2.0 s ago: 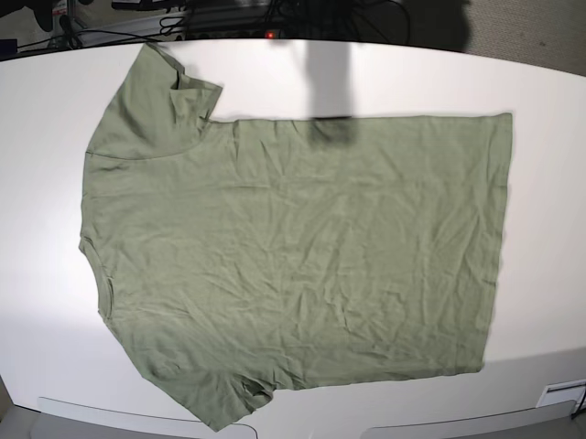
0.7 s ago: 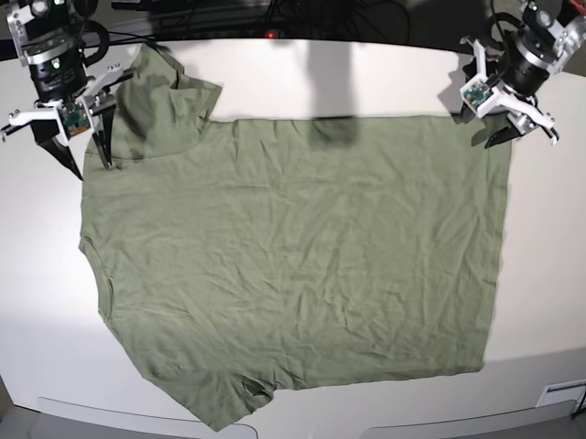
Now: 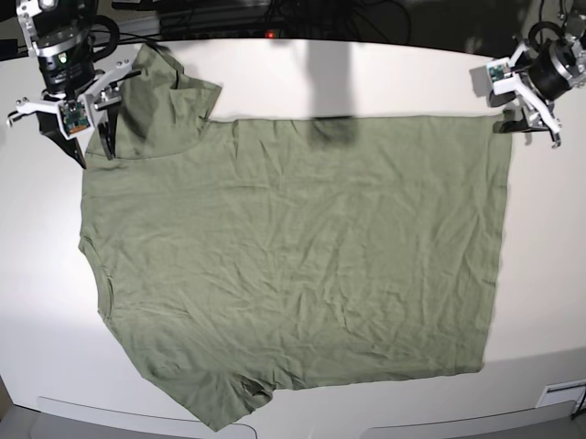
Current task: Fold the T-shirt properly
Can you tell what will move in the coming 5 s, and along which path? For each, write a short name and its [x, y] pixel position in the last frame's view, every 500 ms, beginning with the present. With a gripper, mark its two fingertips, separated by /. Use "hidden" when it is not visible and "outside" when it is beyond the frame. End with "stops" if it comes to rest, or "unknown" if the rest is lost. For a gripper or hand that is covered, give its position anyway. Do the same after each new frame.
robot's left gripper: [501, 128]/[494, 104] [489, 123]/[486, 100] [497, 120]/[495, 100] [502, 110]/[501, 103] [501, 106]/[501, 105] stops
robot's right gripper: [117, 148]/[94, 159] [117, 148]/[94, 159] [124, 143]/[102, 155] [167, 102]/[148, 121] [155, 71]/[132, 101] [202, 38]/[184, 66] [216, 36]/[198, 65] [217, 46]/[197, 74] [185, 49]/[158, 81] [161, 44]/[138, 75] [138, 29]/[128, 47]

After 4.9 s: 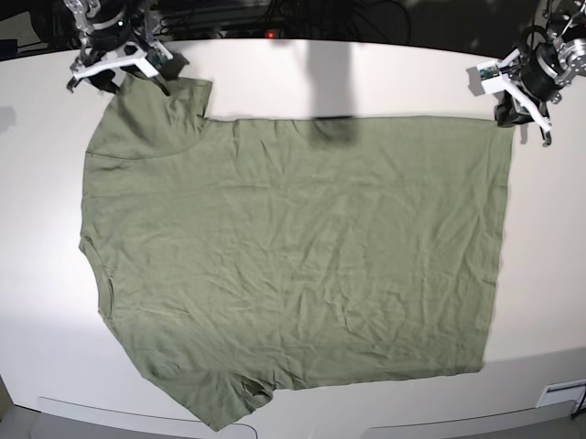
green T-shirt: [285, 248] [285, 248] [285, 248] [286, 248] [287, 248] [289, 251] [291, 255] [292, 257] [294, 273] [294, 280] [293, 282]
robot's left gripper: [501, 106]/[500, 104] [501, 106]/[500, 104] [501, 106]/[500, 104] [502, 113]/[502, 111] [506, 131]/[506, 129] [524, 144]/[524, 142] [523, 164]/[523, 162] [512, 196]/[511, 195] [515, 231]/[514, 230] [499, 231]/[498, 229] [496, 240]/[495, 239]
robot's right gripper: [147, 33]/[129, 62] [148, 31]/[140, 45] [147, 35]/[147, 36] [153, 65]/[153, 66] [134, 87]/[133, 87] [136, 106]/[135, 106] [135, 146]/[134, 147] [130, 184]/[129, 184] [121, 224]/[120, 225] [125, 262]/[124, 262] [120, 273]/[119, 273]

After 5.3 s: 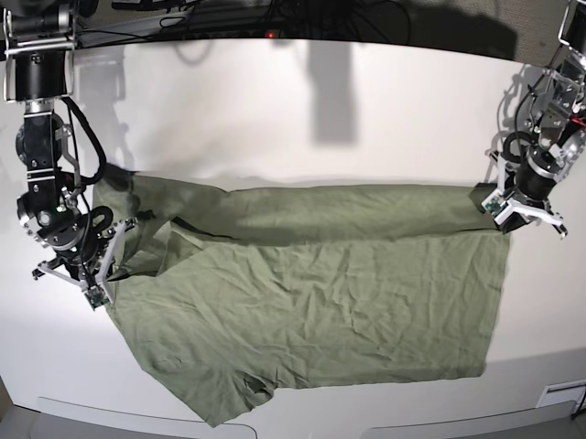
robot's left gripper: [503, 230]/[502, 229] [498, 244]/[497, 243] [504, 269]/[490, 255] [468, 265]/[450, 255] [467, 256]/[449, 246] stops
robot's right gripper: [113, 276]/[112, 277] [113, 276]/[112, 277] [113, 275]/[112, 276] [116, 277]/[111, 279] [134, 285]/[114, 295] [169, 240]/[152, 254] [181, 232]/[165, 246] [207, 265]/[190, 278] [235, 289]/[217, 301] [221, 272]/[203, 280] [237, 296]/[218, 305]

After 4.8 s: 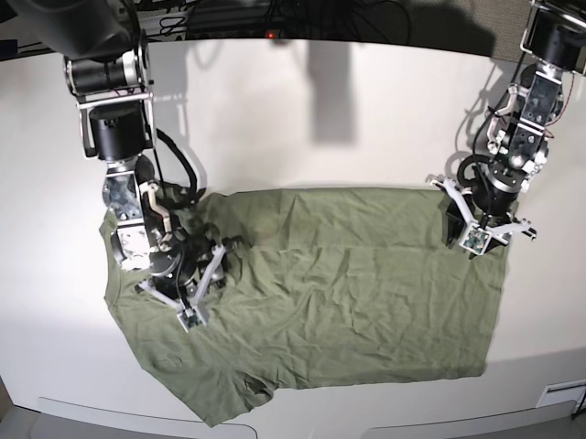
green T-shirt: [295, 285] [295, 285] [295, 285] [294, 283] [293, 281] [294, 272] [296, 258] [297, 236] [300, 225] [305, 204] [308, 191]
robot's left gripper: [468, 254]/[450, 244] [468, 254]/[450, 244] [468, 250]/[450, 241] [464, 230]/[446, 223] [457, 209]/[445, 204] [456, 198]/[445, 193] [476, 177]/[465, 174] [482, 155]/[470, 152] [499, 142]/[487, 140] [490, 110]/[478, 108] [486, 89]/[473, 86]
robot's right gripper: [225, 282]/[206, 291] [237, 292]/[218, 303] [176, 252]/[157, 259] [156, 216]/[138, 223] [145, 204]/[127, 211] [152, 177]/[134, 186] [153, 152]/[135, 162] [153, 126]/[136, 138] [122, 117]/[104, 127] [125, 94]/[106, 105] [125, 84]/[106, 95]

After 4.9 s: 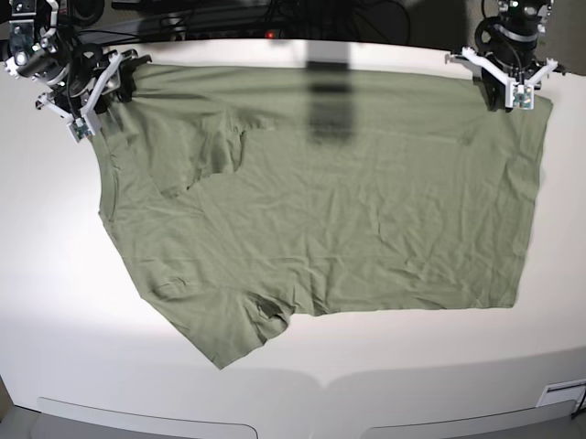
green T-shirt: [308, 192] [308, 187] [308, 183] [306, 180] stops
robot's left gripper: [486, 90]/[474, 87] [480, 81]/[468, 78] [479, 73]/[467, 71] [479, 73]/[467, 71] [486, 73]/[474, 71] [488, 83]/[475, 81] [487, 87]/[473, 84] [489, 92]/[475, 88] [489, 91]/[475, 88] [507, 99]/[493, 94] [534, 145]/[519, 141]
robot's right gripper: [125, 85]/[107, 97] [125, 75]/[107, 86] [125, 73]/[107, 85] [125, 65]/[107, 77] [118, 82]/[99, 94] [118, 85]/[99, 96] [120, 99]/[99, 111] [118, 105]/[97, 118] [118, 105]/[97, 118] [118, 105]/[97, 118] [121, 136]/[99, 147]

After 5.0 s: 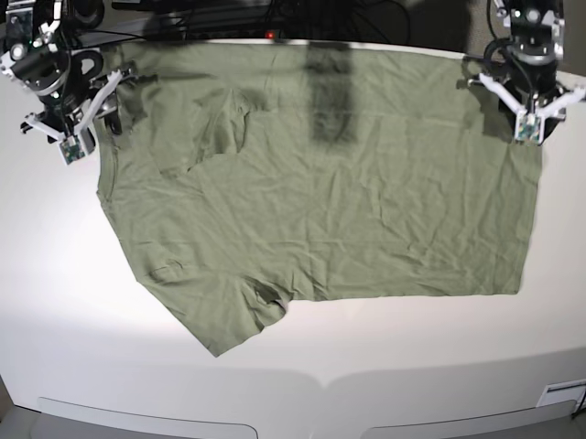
robot's left gripper: [534, 145]/[519, 141] [549, 273]/[528, 267] [555, 277]/[532, 272] [564, 279]/[525, 269] [565, 273]/[527, 263] [553, 310]/[520, 299] [542, 289]/[516, 289] [501, 267]/[473, 265] [507, 274]/[479, 268] [519, 274]/[491, 266] [509, 261]/[482, 260]
robot's right gripper: [121, 136]/[99, 147] [122, 193]/[94, 204] [133, 191]/[97, 205] [138, 193]/[102, 205] [138, 193]/[102, 206] [139, 192]/[103, 204] [139, 191]/[102, 204] [138, 189]/[102, 202] [138, 188]/[102, 201] [137, 181]/[102, 194] [137, 179]/[101, 192]

